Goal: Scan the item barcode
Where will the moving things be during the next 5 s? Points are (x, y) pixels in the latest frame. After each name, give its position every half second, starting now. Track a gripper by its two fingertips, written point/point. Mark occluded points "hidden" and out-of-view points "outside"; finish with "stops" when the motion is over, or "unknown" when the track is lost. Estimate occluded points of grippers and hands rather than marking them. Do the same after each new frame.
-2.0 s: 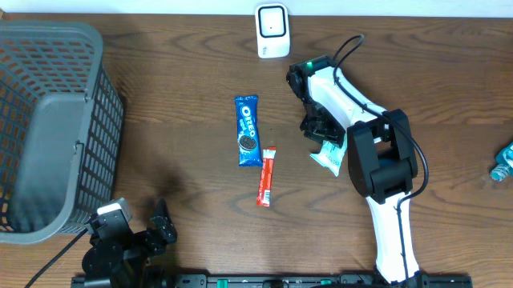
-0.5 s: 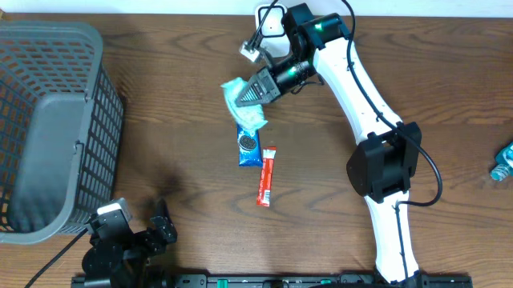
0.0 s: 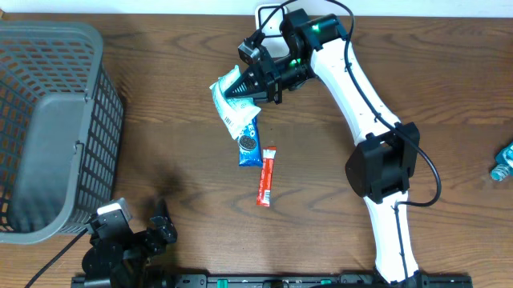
light teal packet: (233, 102) (243, 106) (264, 93) hidden hidden hidden hidden hidden (488, 142) hidden hidden
robot's right gripper: (226, 96)/(226, 97) (239, 109)/(240, 109) (255, 77)/(256, 77) (256, 10)/(257, 10) (261, 3)/(261, 3) (264, 9)/(264, 9) (306, 34)/(306, 34) (468, 58)/(469, 58) (503, 128)/(504, 129) (473, 69)/(508, 94) (287, 36)/(328, 41)

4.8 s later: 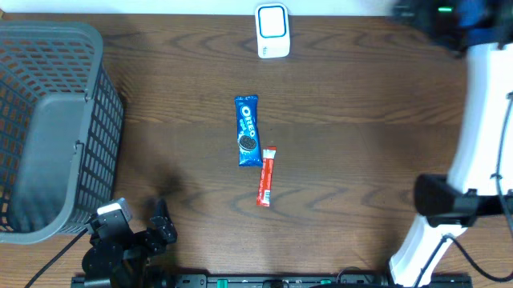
blue Oreo pack: (248, 130) (248, 130) (248, 130) (248, 131) (247, 135) (237, 122) (231, 138) (236, 143) (258, 131) (279, 120) (275, 40)
robot's right gripper: (378, 7)/(419, 25) (232, 105)/(270, 96) (227, 125)/(255, 113) (233, 131)/(258, 122) (259, 137)/(259, 137) (235, 124)/(235, 124) (215, 127)/(215, 127) (220, 142)/(220, 142) (228, 137)/(228, 137) (274, 105)/(274, 105) (281, 18)/(281, 19)

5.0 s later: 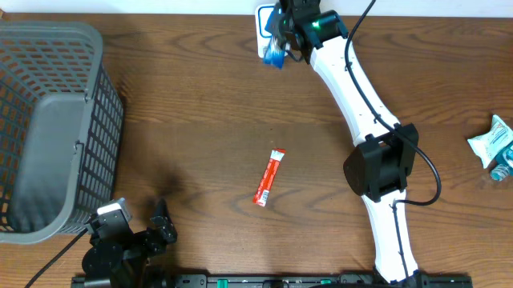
blue Oreo pack: (275, 40) (273, 16) (321, 32) (368, 48) (415, 64) (438, 83) (460, 101) (479, 116) stops
robot's right gripper: (281, 18)/(281, 19) outside outside (295, 19)/(295, 19) (432, 36)/(432, 36) (488, 95)/(488, 95) (466, 73)/(503, 93) (349, 54)/(395, 62) (257, 150)/(297, 149) (250, 179)/(280, 182) (254, 164)/(281, 169)

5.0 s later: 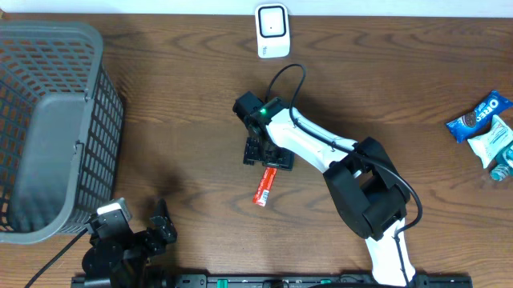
red stick sachet: (269, 177) (271, 184) (258, 169) (237, 148) (266, 149) (293, 147) (301, 140) (309, 140) (317, 140) stops
robot's right gripper: (254, 164)/(281, 169) (274, 172)/(274, 172) (259, 157)/(259, 157) (224, 127)/(224, 127) (261, 133)/(261, 133) (292, 129)/(324, 124) (286, 124)/(313, 120) (293, 139)/(316, 136) (313, 141)/(313, 141) (306, 138)/(306, 138) (259, 151)/(290, 142)

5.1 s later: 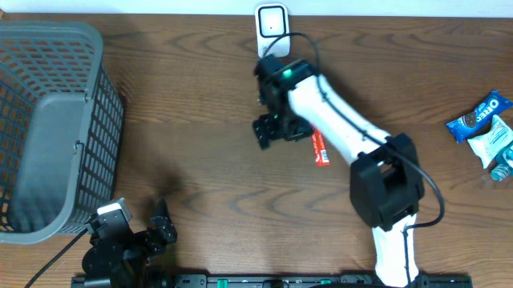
red stick sachet: (317, 138) (317, 138) (317, 138) (317, 138) (308, 143) (295, 153) (299, 158) (306, 149) (302, 137) (291, 116) hidden
robot's right gripper: (264, 147)/(294, 139) (306, 128)/(334, 128) (302, 132)/(329, 132) (305, 136)/(328, 135) (305, 140)/(321, 138) (283, 155)/(283, 155) (295, 156)/(295, 156) (313, 133)/(313, 133) (318, 138)/(318, 138) (288, 63)/(288, 63) outside

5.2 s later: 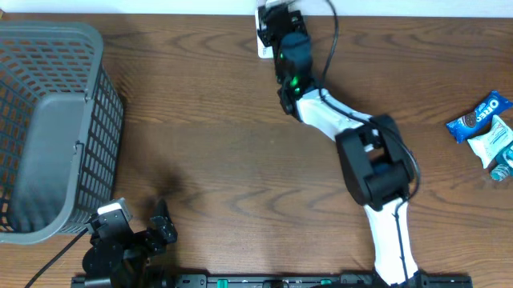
red stick sachet: hidden (270, 22) (332, 43) (394, 63) (455, 84) stops
robot's right gripper: outside (269, 20)/(269, 20) (276, 29)/(276, 29) (351, 36)/(351, 36) (450, 70)/(450, 70) (450, 84)/(481, 95) (447, 34)/(497, 49) (480, 53)/outside (474, 97)/outside (481, 148)/outside (425, 150)/(482, 153)

